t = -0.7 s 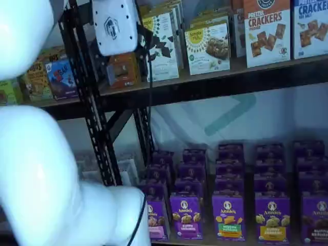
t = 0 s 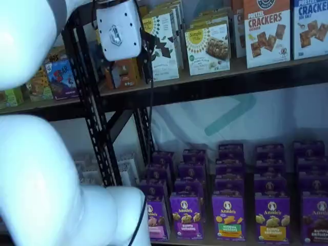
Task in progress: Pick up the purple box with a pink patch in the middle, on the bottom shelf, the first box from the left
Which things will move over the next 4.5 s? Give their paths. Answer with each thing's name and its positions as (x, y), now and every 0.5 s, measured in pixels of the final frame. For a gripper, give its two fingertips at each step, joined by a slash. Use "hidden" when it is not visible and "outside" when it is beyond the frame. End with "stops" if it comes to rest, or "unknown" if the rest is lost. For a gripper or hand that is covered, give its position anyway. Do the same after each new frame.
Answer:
gripper: (118, 82)/(146, 78) (122, 98)/(149, 95) (125, 118)/(151, 117) (130, 138)/(154, 137) (132, 157)/(155, 157) (138, 170)/(160, 171) (143, 179)/(164, 180) (146, 185)/(166, 184) (146, 190)/(165, 190) (146, 192)/(165, 193)

